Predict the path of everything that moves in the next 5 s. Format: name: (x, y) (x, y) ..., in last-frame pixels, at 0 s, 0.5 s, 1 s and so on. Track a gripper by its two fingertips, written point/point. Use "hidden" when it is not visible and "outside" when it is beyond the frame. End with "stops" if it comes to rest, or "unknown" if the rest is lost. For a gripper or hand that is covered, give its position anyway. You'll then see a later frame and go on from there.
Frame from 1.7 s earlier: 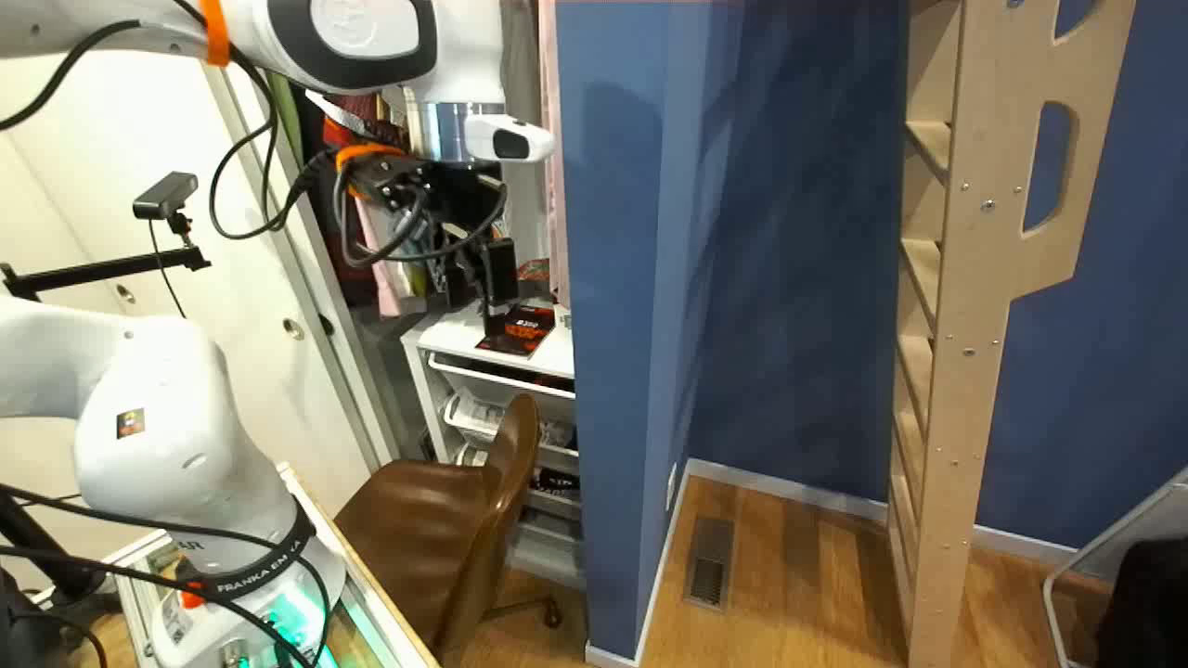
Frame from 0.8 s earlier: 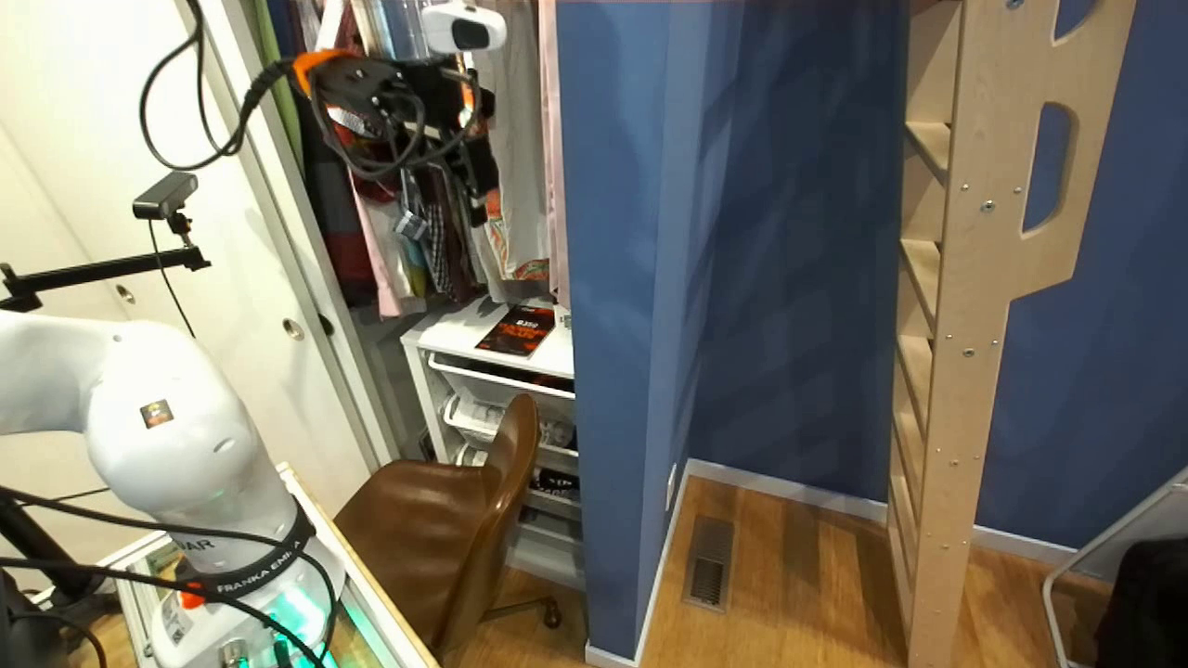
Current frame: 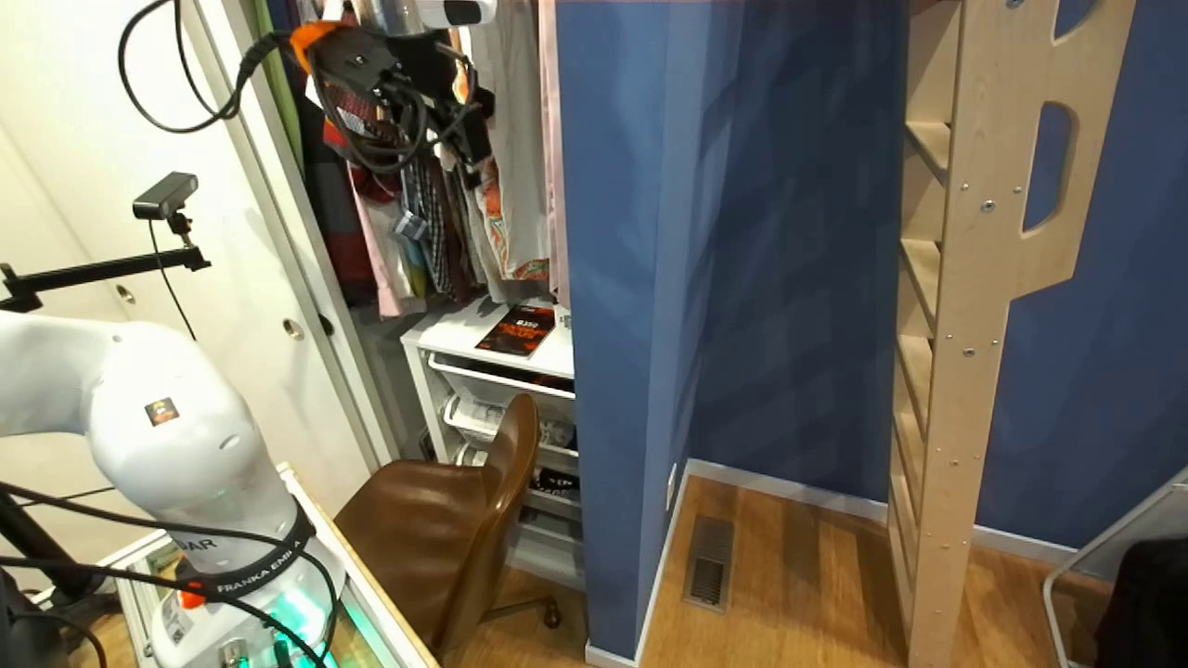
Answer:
robot gripper: (481, 186)/(451, 169) (451, 64)/(421, 54) outside outside outside outside outside outside outside outside outside

